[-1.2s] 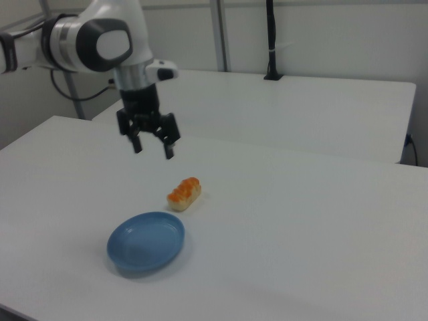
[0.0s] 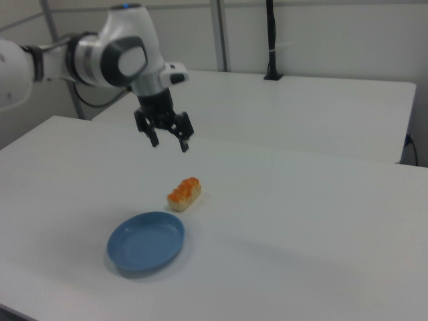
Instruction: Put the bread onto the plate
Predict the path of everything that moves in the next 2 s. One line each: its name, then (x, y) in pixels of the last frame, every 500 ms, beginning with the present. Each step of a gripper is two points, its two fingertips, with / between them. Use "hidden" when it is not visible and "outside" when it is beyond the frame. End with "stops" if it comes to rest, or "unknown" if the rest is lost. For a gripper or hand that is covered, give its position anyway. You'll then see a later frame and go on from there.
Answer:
orange-topped bread: (184, 194) (184, 194) (175, 202) (162, 214) (149, 225)
gripper: (184, 151)/(157, 146) (193, 186)/(169, 181) (190, 194)/(180, 192) (180, 178)/(169, 176) (155, 220)/(141, 218)

